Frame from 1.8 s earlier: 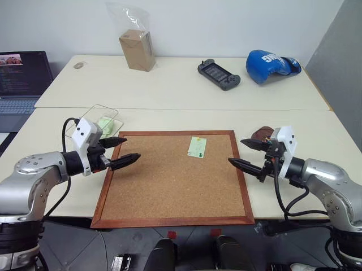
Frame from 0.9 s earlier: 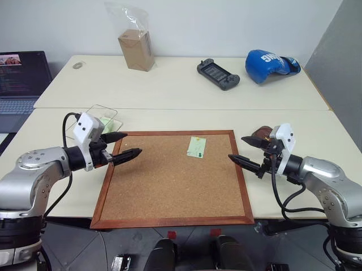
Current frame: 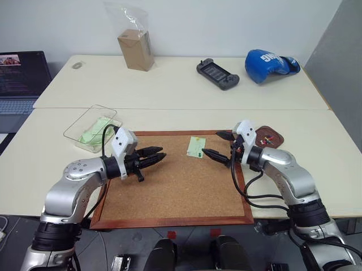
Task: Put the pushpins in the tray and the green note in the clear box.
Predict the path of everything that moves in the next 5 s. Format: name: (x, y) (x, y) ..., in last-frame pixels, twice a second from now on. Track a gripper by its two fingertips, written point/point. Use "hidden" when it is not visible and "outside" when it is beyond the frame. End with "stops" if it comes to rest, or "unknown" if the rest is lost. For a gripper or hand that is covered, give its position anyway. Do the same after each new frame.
left gripper: (163, 148)/(166, 154) (171, 160)/(172, 163) (174, 165)/(175, 166) stops
right gripper: (215, 133)/(201, 150) (204, 130)/(190, 146) (199, 131)/(188, 143) (197, 134)/(192, 139) (196, 134)/(195, 136) (197, 132)/(196, 133) (199, 128)/(198, 129) (267, 122)/(266, 124) (267, 134)/(266, 136) (264, 132)/(262, 134) (261, 131)/(260, 134)

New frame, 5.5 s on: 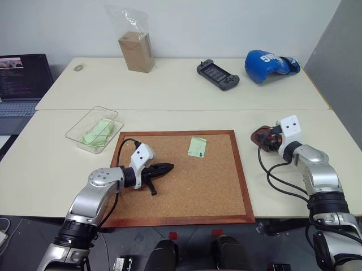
right gripper: (260, 132)/(257, 135) (255, 126)/(246, 133) (231, 132)/(221, 145) (201, 146)/(195, 159) (194, 149)/(190, 156) (216, 135)/(212, 141) (237, 122)/(235, 125) (257, 121)/(255, 123) (263, 132)/(262, 133) (265, 132)/(260, 135) (250, 133)/(244, 138)

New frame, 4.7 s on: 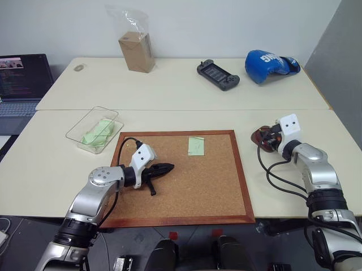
green paper note: (196, 146) (196, 146) (196, 146) (196, 146) (195, 146) (194, 146) (199, 129) (206, 134) (205, 130) (199, 133) (198, 135)
left gripper: (174, 165)/(174, 166) (174, 165)/(174, 166) (174, 164)/(175, 166) (174, 164)/(175, 165) (173, 165)/(174, 166) (172, 165)/(172, 166) (171, 165)/(172, 167) (175, 157)/(179, 160) (186, 140)/(194, 147) (190, 133)/(201, 139) (196, 134)/(200, 137)
right gripper: (265, 131)/(259, 135) (240, 134)/(234, 139) (215, 137)/(210, 144) (189, 141)/(185, 150) (187, 144)/(184, 150) (184, 148)/(183, 151) (186, 133)/(185, 134) (191, 127)/(190, 129) (193, 118)/(192, 120) (188, 119)/(187, 120) (187, 120)/(186, 121)

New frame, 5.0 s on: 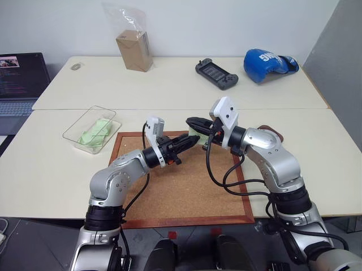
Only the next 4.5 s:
green paper note: (198, 135) (195, 135) (191, 140) (204, 143) (216, 152) (218, 153) (218, 153) (202, 144) (126, 109) (82, 98)
left gripper: (196, 134)/(200, 137) (191, 135)/(194, 137) (187, 140)/(189, 141) (198, 141)/(200, 143) (209, 147)/(212, 150) (211, 148)/(214, 152) (211, 148)/(214, 151) (194, 140)/(197, 143) (120, 109)/(123, 112) (77, 99)/(80, 100)
right gripper: (187, 120)/(186, 121) (186, 121)/(184, 123) (208, 115)/(207, 117) (239, 120)/(238, 123) (259, 128)/(256, 131) (263, 127)/(258, 134) (262, 126)/(257, 134) (253, 123)/(248, 136) (218, 119)/(208, 139) (200, 119)/(188, 141)

